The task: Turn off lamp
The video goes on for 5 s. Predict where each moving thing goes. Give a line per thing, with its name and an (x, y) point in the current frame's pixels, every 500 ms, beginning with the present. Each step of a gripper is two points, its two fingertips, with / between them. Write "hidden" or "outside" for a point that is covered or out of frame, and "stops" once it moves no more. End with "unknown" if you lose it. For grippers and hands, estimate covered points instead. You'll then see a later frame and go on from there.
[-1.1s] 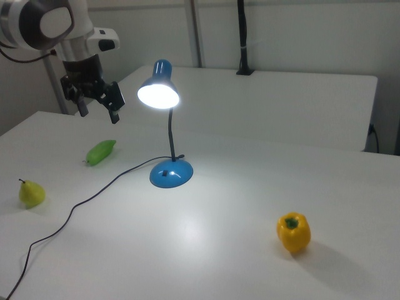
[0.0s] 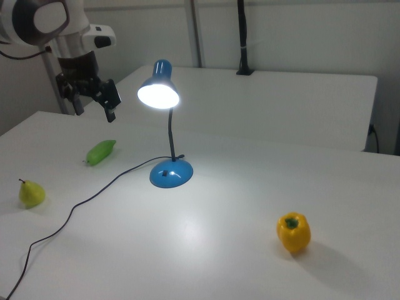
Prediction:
robot gripper: (79, 114)/(111, 121) (84, 118)/(104, 122) (89, 123)/(97, 124) (95, 130)/(98, 130) (106, 138)/(109, 138) (121, 147)/(124, 147) (136, 155)/(138, 155) (151, 161)/(153, 161) (156, 166)/(158, 166) (161, 171)/(164, 171) (164, 174)/(167, 174)

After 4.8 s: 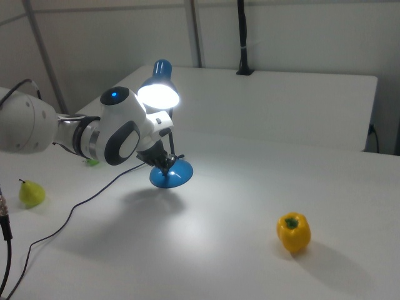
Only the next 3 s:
robot gripper: (164, 174)/(167, 174) (165, 175)/(167, 175) (165, 175)/(167, 175) (159, 177)/(162, 177) (151, 180)/(153, 181) (124, 166)/(136, 169) (79, 133)/(109, 140)

